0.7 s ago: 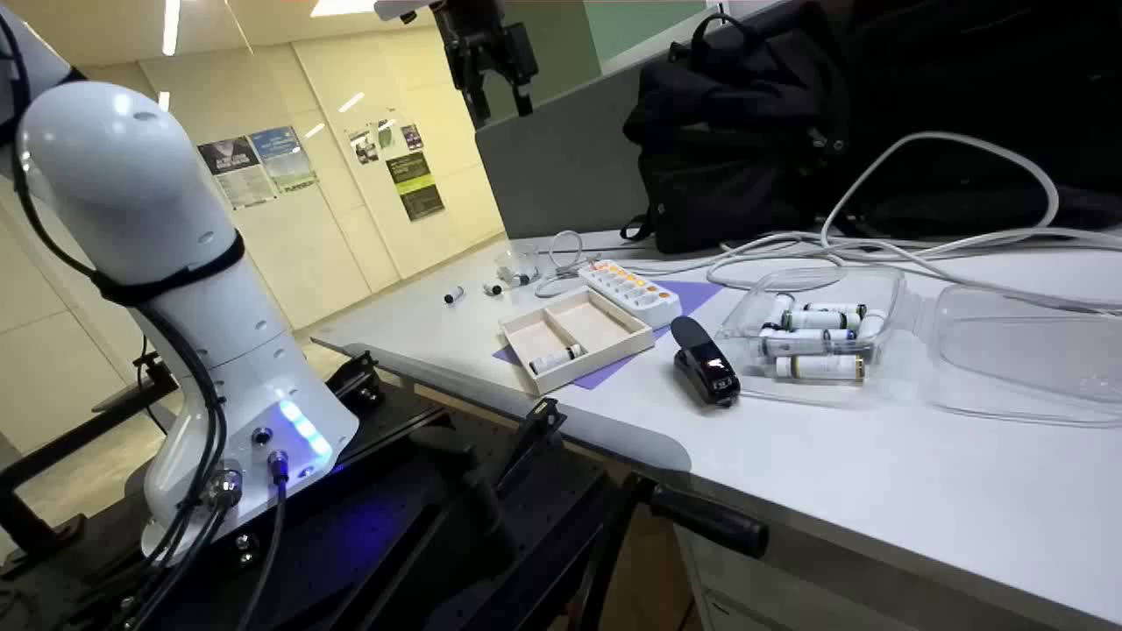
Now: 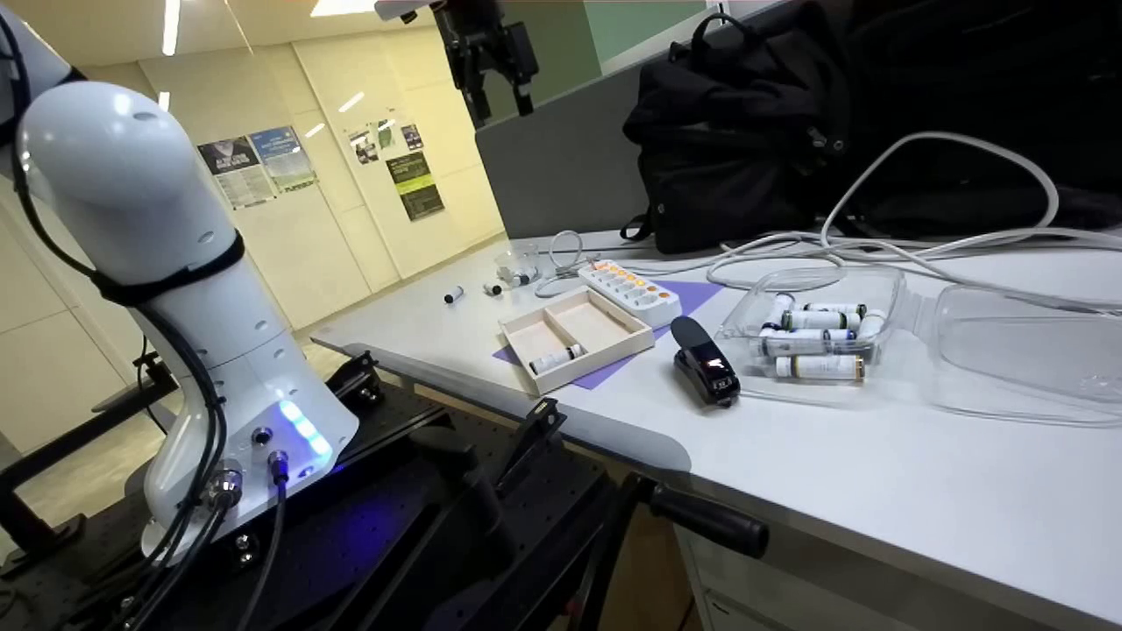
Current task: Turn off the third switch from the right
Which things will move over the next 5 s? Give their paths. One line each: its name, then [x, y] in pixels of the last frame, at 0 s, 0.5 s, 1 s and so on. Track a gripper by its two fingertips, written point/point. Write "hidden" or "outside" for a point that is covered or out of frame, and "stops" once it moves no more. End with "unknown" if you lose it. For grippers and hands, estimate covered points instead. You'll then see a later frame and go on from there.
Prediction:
black robot gripper: [480, 126]/[528, 114] [540, 172]/[572, 169] [596, 217]/[613, 222] [626, 252]/[633, 253] [636, 271]/[643, 270] [640, 275]/[647, 273] [639, 276]/[646, 275] [634, 280]/[643, 279] stops

